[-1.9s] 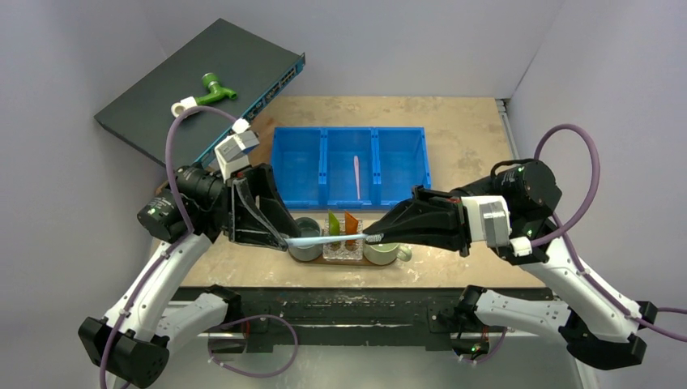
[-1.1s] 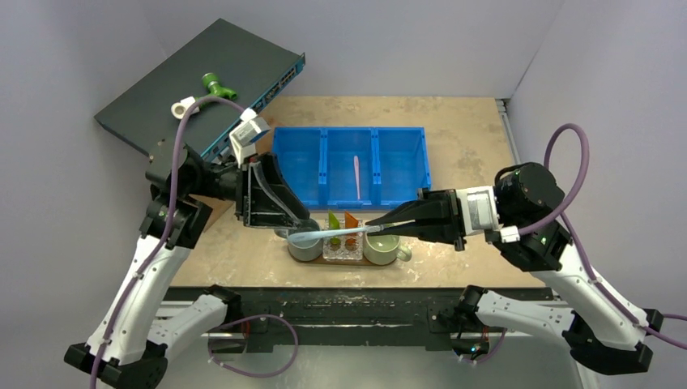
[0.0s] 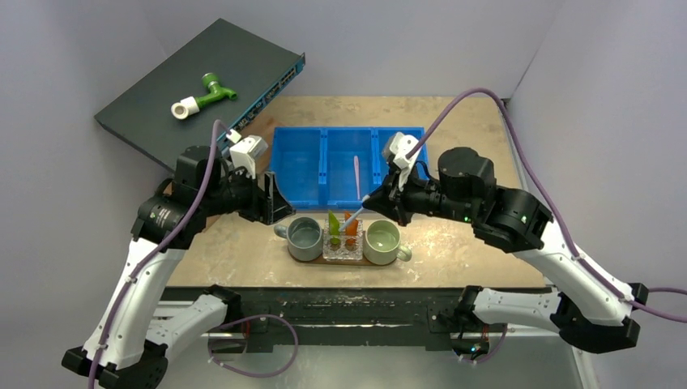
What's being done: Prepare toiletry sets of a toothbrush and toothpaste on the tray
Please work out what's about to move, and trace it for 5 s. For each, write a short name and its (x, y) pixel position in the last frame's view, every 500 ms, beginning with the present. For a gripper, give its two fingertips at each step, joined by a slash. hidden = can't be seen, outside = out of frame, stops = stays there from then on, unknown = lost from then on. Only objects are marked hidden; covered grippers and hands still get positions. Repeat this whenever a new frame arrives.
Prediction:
light blue toothbrush: (355, 215) (352, 229) (351, 235) (352, 238) (354, 239) (355, 241) (356, 242) (357, 244) stops
robot's left gripper: (276, 202)/(294, 209) (264, 204)/(285, 210) stops
robot's right gripper: (364, 200)/(364, 200) (357, 212)/(357, 212) (354, 228)/(354, 228) (353, 233)/(353, 232) (358, 234)/(358, 234) (360, 239)/(361, 239) (363, 242)/(363, 242) (363, 243)/(364, 243) (362, 249)/(369, 246) (361, 243)/(373, 238) (366, 214)/(386, 209)

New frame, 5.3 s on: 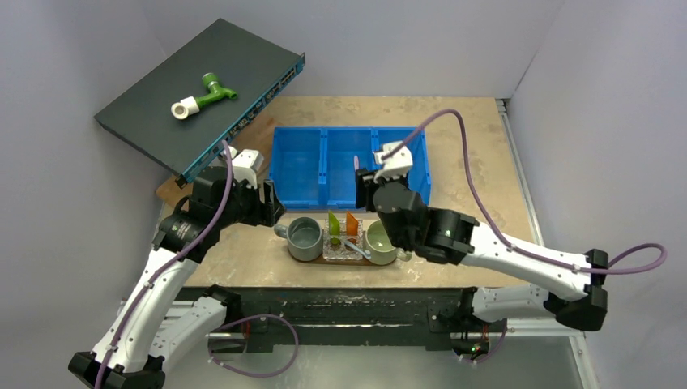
pink toothbrush: (356, 177) (356, 177) (356, 177) (356, 177) (356, 177) (355, 177) (352, 177) (351, 173) (355, 148) (357, 135) (355, 136)
robot's left gripper: (263, 204)/(284, 208) (262, 203)/(283, 208) (261, 203)/(283, 208) (261, 203)/(283, 208) (262, 203)/(283, 208) (262, 203)/(283, 208) (262, 203)/(283, 208) (262, 203)/(283, 208) (263, 204)/(285, 208) (279, 205)/(298, 210) (300, 195)/(313, 201)
robot's right gripper: (357, 178)/(380, 172) (338, 156)/(361, 150) (342, 167)/(360, 163) (344, 172)/(359, 170) (347, 174)/(361, 173) (351, 177)/(360, 176) (354, 176)/(354, 176) (352, 167)/(352, 167) (354, 139)/(354, 139) (360, 129)/(360, 129) (355, 131)/(355, 131)

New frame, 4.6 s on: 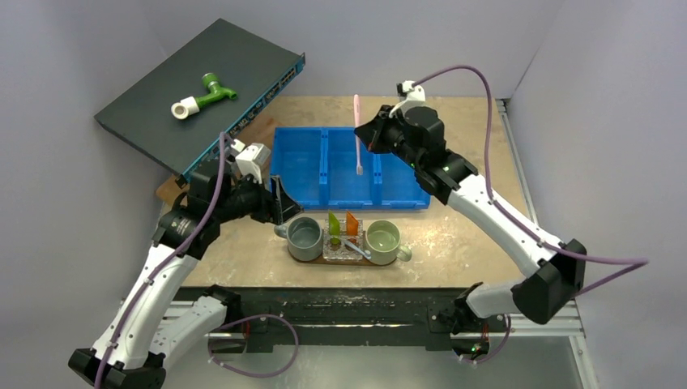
pink toothbrush: (357, 134) (353, 137) (339, 143) (312, 145) (296, 148) (289, 151) (290, 156) (298, 168) (308, 193) (318, 216) (327, 227)
robot's left gripper: (284, 202)/(302, 207) (302, 193)/(313, 201) (308, 189)/(311, 201) (310, 191)/(310, 205) (311, 198)/(309, 210) (310, 204)/(309, 208) (310, 207)/(309, 208) (310, 220)/(310, 222) (306, 245)/(306, 247) (308, 266)/(307, 268) (311, 275)/(311, 276)
robot's right gripper: (358, 129)/(358, 129) (355, 132)/(355, 132) (337, 141)/(337, 141) (311, 140)/(311, 140) (293, 140)/(293, 140) (288, 148)/(288, 148) (295, 155)/(293, 147) (312, 152)/(321, 132) (333, 154)/(349, 128) (341, 205)/(344, 180) (337, 213)/(335, 197)

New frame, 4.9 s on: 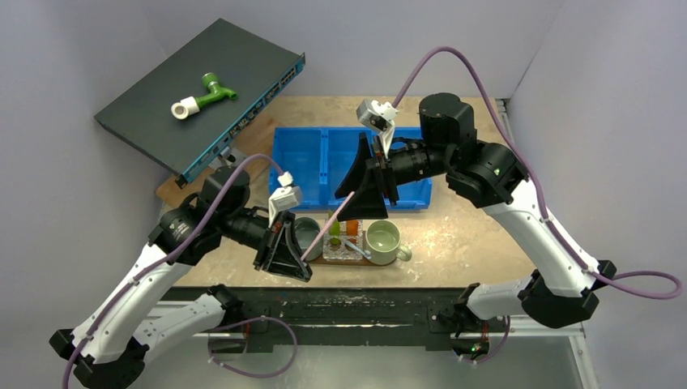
pink toothbrush: (327, 227) (327, 229) (326, 231) (333, 221) (340, 210) (348, 203) (360, 188) (364, 179) (371, 176) (371, 179) (364, 185)
robot's left gripper: (311, 275)/(310, 276) (311, 275)/(311, 276) (312, 274)/(311, 275) (316, 256)/(314, 273) (325, 226)/(328, 241) (328, 198)/(331, 208) (324, 184)/(327, 187) (330, 184)/(331, 183) (341, 185)/(338, 181) stops
robot's right gripper: (338, 214)/(335, 194) (336, 215)/(334, 204) (336, 213)/(335, 211) (340, 214)/(340, 211) (358, 200)/(359, 197) (374, 185)/(374, 184) (392, 167)/(393, 166) (393, 156)/(393, 155) (390, 158)/(390, 157) (400, 165)/(400, 163) (391, 180)/(399, 162)

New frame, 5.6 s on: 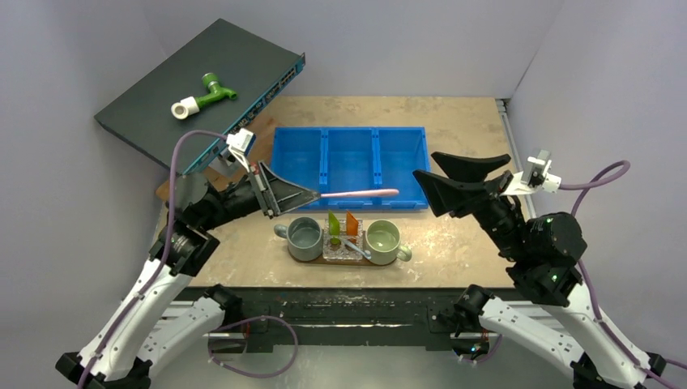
pink toothbrush: (355, 193) (332, 223) (312, 234) (311, 238) (317, 239) (323, 239) (327, 241) hidden hidden hidden hidden
robot's left gripper: (319, 193)/(319, 193) (301, 219)/(302, 220) (280, 234)/(281, 234) (287, 235)/(289, 235) (297, 234)/(299, 235) (311, 236)/(313, 237) (321, 236)/(323, 237) (326, 237)/(328, 239) (331, 243)/(333, 244) (329, 244)/(335, 248) (330, 245)/(336, 250)
robot's right gripper: (414, 167)/(431, 151) (397, 168)/(417, 155) (390, 169)/(412, 157) (390, 168)/(412, 157) (392, 168)/(414, 157) (393, 171)/(415, 161) (392, 175)/(414, 165) stops

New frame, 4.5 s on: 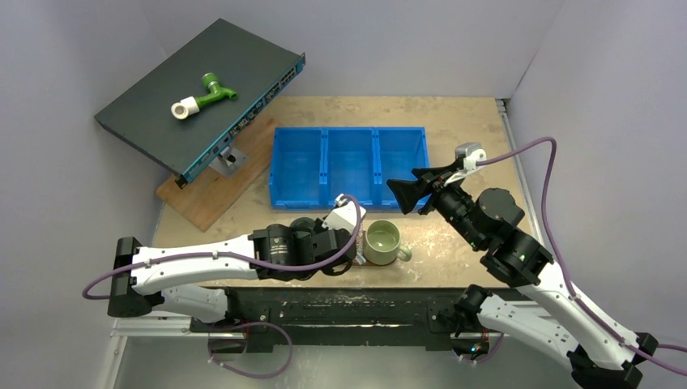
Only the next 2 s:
robot's left gripper: (329, 244)/(335, 249) (330, 245)/(336, 250) (330, 229)/(345, 242) (308, 181)/(342, 203) (255, 152)/(292, 160)
robot's right gripper: (389, 179)/(412, 169) (390, 179)/(412, 170) (384, 179)/(406, 169) (373, 153)/(402, 144) (415, 122)/(446, 121)

